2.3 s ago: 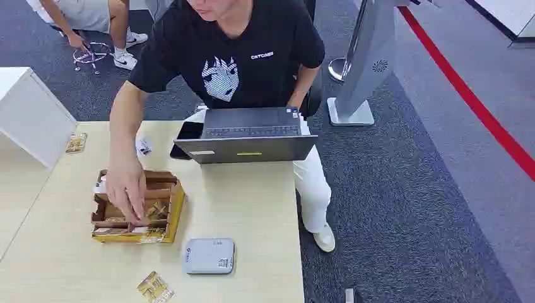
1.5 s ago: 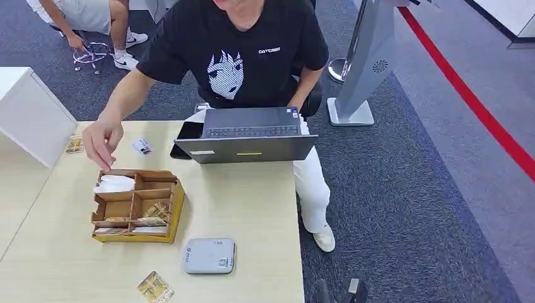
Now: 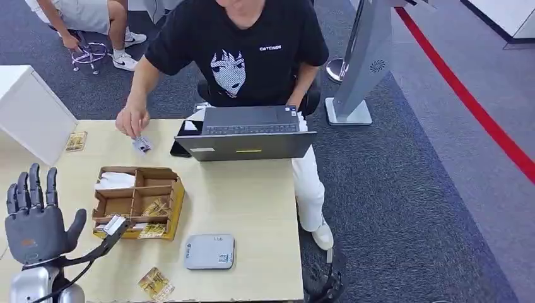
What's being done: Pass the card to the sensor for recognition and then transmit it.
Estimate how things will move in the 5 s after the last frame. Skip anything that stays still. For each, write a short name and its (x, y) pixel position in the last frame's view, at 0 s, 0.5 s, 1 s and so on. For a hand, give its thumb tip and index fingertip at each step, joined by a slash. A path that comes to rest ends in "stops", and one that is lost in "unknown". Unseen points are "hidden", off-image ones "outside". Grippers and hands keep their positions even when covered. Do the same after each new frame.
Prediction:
white ID card: (142, 145) (126, 144) (85, 171) hidden (115, 182) (103, 172) (94, 169) (93, 168) (93, 168) (93, 168) (125, 185)
cardboard organizer box: (137, 203) (136, 203) (135, 203) (135, 203) (135, 203) (135, 203) (135, 203) (132, 206) (127, 209) (125, 212) (124, 212)
yellow printed card: (152, 230) (151, 231) (150, 231) (150, 231) (150, 231) (150, 231) (150, 231) (142, 235) (134, 239) stops
left robot hand: (82, 211)/(53, 169) (91, 198)/(72, 156) (100, 194)/(86, 151) (114, 191)/(103, 150) (120, 188)/(110, 152) (106, 176)/(100, 163) (96, 171)/(91, 164) (94, 171)/(89, 164) (94, 172)/(89, 164) (94, 172)/(89, 164) (127, 188)/(123, 180)
human hand on the left: (144, 129)/(137, 137) (130, 135)/(122, 140) (93, 162)/(80, 166) (107, 170)/(93, 173) (121, 169)/(106, 177) (99, 157)/(98, 166) (89, 143)/(84, 143) (92, 153)/(83, 149) (98, 167)/(85, 163) (100, 173)/(84, 180) (94, 174)/(79, 185)

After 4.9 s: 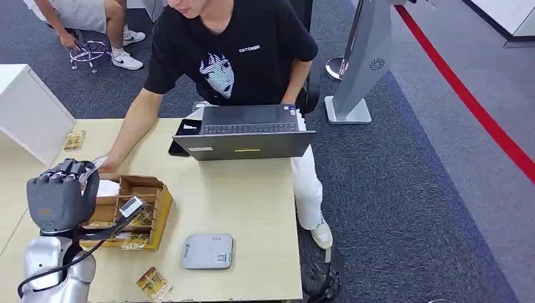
white ID card: (93, 168) (223, 237) (237, 249) (233, 248) (213, 242) (192, 237) (178, 234) (187, 240) (195, 241) (193, 233) (151, 186)
left robot hand: (94, 172)/(89, 164) (226, 239)/(226, 231) (239, 250)/(239, 242) (235, 249)/(235, 241) (216, 244)/(215, 236) (197, 239)/(196, 231) (184, 235)/(182, 227) (195, 238)/(193, 230) (202, 239)/(200, 232) (199, 231)/(197, 224) (156, 187)/(153, 180)
right robot hand: (304, 268)/(316, 264) (309, 272)/(324, 272) (312, 273)/(327, 275) (312, 273)/(327, 275) (311, 273)/(326, 275) (311, 273)/(326, 275) (310, 273)/(325, 275) (310, 273)/(325, 275) (310, 273)/(325, 275) (310, 273)/(325, 274) (307, 271)/(321, 270)
human hand on the left: (97, 172)/(83, 182) (85, 180)/(70, 194) (86, 179)/(75, 195) (87, 179)/(76, 195) (88, 177)/(77, 193) (89, 175)/(78, 190) (90, 173)/(78, 187) (89, 171)/(76, 185) (83, 165)/(70, 173) (85, 159)/(71, 163) (118, 156)/(106, 155)

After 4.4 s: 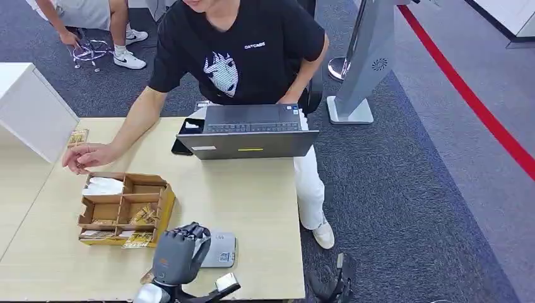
white ID card: (201, 242) (160, 195) (124, 158) (125, 152) (137, 142) stops
left robot hand: (207, 240)/(206, 233) (165, 196)/(162, 189) (128, 161)/(124, 153) (133, 177)/(121, 151) (174, 225)/(164, 178) (199, 261)/(206, 215) (171, 251)/(175, 208) (148, 249)/(146, 204) (138, 250)/(135, 204) (133, 249)/(132, 220) (123, 245)/(126, 231)
right robot hand: (310, 273)/(325, 275) (308, 271)/(322, 271) (306, 270)/(319, 268) (306, 270)/(319, 269) (309, 272)/(323, 272) (313, 274)/(329, 278) (315, 276)/(334, 285) stops
human hand on the left: (79, 160)/(64, 164) (111, 157)/(99, 157) (135, 152)/(124, 150) (134, 142)/(125, 145) (150, 123)/(141, 129) (198, 97)/(191, 102) (273, 79)/(271, 87) (265, 84)/(262, 92) (264, 86)/(260, 95) (267, 88)/(264, 97) (268, 89)/(264, 98)
human hand on the right: (277, 103)/(278, 112) (277, 102)/(278, 112) (278, 102)/(278, 111) (277, 102)/(277, 111) (273, 99)/(274, 107) (269, 90)/(270, 98) (270, 83)/(266, 91) (261, 92)/(255, 98) (261, 93)/(255, 100) (265, 95)/(259, 102) (264, 95)/(258, 103)

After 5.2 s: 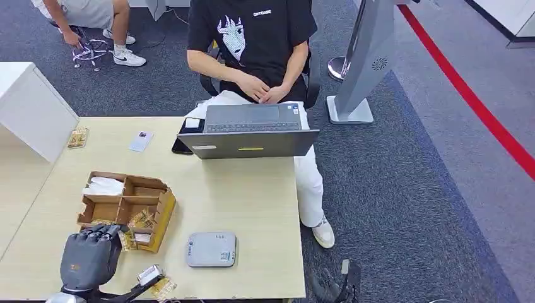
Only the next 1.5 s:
yellow printed card: (122, 241) (114, 215) (93, 199) (73, 182)
yellow printed card: hidden (119, 209) (107, 223) (96, 237)
left robot hand: (118, 244)/(124, 229) (102, 221)/(100, 208) (81, 204)/(81, 191) (61, 187)/(62, 174)
right robot hand: (314, 276)/(334, 285) (313, 276)/(333, 285) (310, 277)/(326, 279) (307, 278)/(319, 274)
human hand on the left: (268, 89)/(265, 99) (265, 94)/(265, 103) (251, 95)/(250, 104) (236, 97)/(235, 105)
human hand on the right: (265, 95)/(259, 103) (199, 75)/(186, 69) (151, 112)/(139, 114) (104, 150)/(91, 159)

